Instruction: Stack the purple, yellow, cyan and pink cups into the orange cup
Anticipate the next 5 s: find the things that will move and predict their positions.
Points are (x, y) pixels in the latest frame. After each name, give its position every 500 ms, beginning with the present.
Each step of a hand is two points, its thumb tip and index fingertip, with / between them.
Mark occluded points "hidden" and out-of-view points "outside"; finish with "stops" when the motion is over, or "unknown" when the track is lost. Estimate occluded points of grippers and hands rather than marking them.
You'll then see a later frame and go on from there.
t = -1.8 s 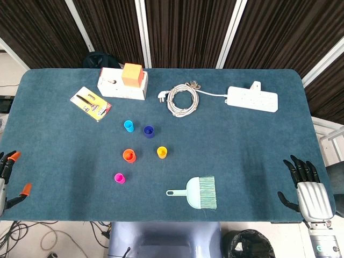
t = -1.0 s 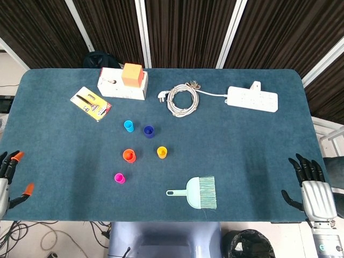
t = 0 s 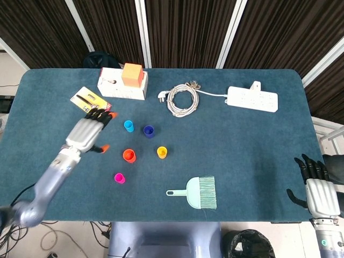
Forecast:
purple cup: (149, 132) (149, 132) (149, 132) (149, 132) (149, 132) (152, 129) (134, 128) (121, 138) (122, 146) (125, 150) (128, 153)
left hand: (109, 146)/(117, 114) (135, 133)/(145, 107) (143, 137)/(152, 114) (148, 140)/(158, 120) (146, 138)/(154, 123) (149, 134)/(155, 121) (132, 135)/(139, 120) (118, 144)/(125, 131) (118, 152)/(126, 139) (121, 155)/(129, 143) (124, 157)/(135, 141)
right hand: (288, 190)/(295, 158) (296, 187)/(305, 156) (297, 186)/(307, 156) (299, 186)/(308, 156) (299, 185)/(308, 155) (298, 185)/(308, 155) (297, 186)/(307, 156) (297, 186)/(307, 155) (298, 185)/(309, 155) stops

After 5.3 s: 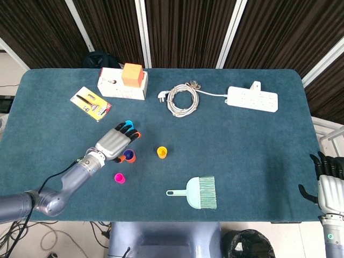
yellow cup: (162, 152) (162, 152) (162, 152) (162, 152) (162, 151) (162, 150) (143, 143) (126, 147) (130, 150) (127, 153) (127, 153)
left hand: (125, 157)/(140, 135) (149, 150)/(165, 131) (156, 159)/(171, 141) (157, 156)/(167, 146) (157, 155)/(165, 145) (157, 153)/(165, 144) (138, 146)/(146, 135) (121, 151)/(128, 140) (124, 154)/(132, 144) (122, 155)/(129, 146) (121, 155)/(130, 143)

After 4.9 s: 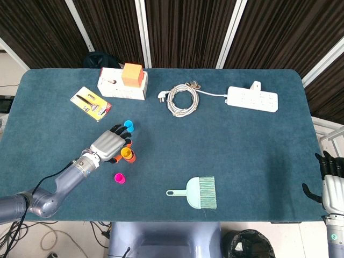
cyan cup: (129, 126) (129, 126) (129, 126) (129, 126) (129, 126) (129, 126) (128, 127) (128, 123) (120, 139) (125, 151) (125, 152)
left hand: (121, 156)/(129, 146) (121, 151)/(133, 130) (123, 137)/(133, 114) (123, 131)/(130, 111) (125, 131)/(131, 117) (126, 131)/(131, 119) (125, 131)/(130, 120) (125, 127)/(130, 116) (116, 143)/(121, 132) (120, 154)/(126, 144) (121, 155)/(127, 146)

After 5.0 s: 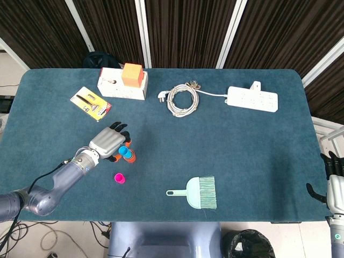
pink cup: (120, 178) (120, 178) (120, 178) (120, 178) (120, 178) (120, 178) (120, 178) (120, 178) (119, 178) (120, 176) (125, 162)
left hand: (121, 155)/(127, 146) (122, 156)/(132, 142) (123, 159)/(134, 142) (114, 169)/(125, 153) (105, 180)/(117, 164) (109, 183)/(122, 168) (111, 183)/(123, 170) (113, 182)/(124, 171) (115, 181)/(123, 173) (117, 178)/(123, 170) (121, 165)/(127, 156)

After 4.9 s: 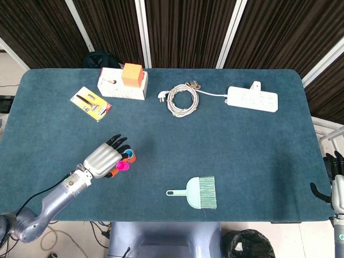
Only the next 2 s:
pink cup: (123, 166) (133, 149) (126, 152) (127, 154) (128, 154)
left hand: (118, 169)/(124, 161) (129, 154)/(134, 144) (123, 155)/(128, 146) (124, 158)/(129, 148) (120, 159)/(131, 143)

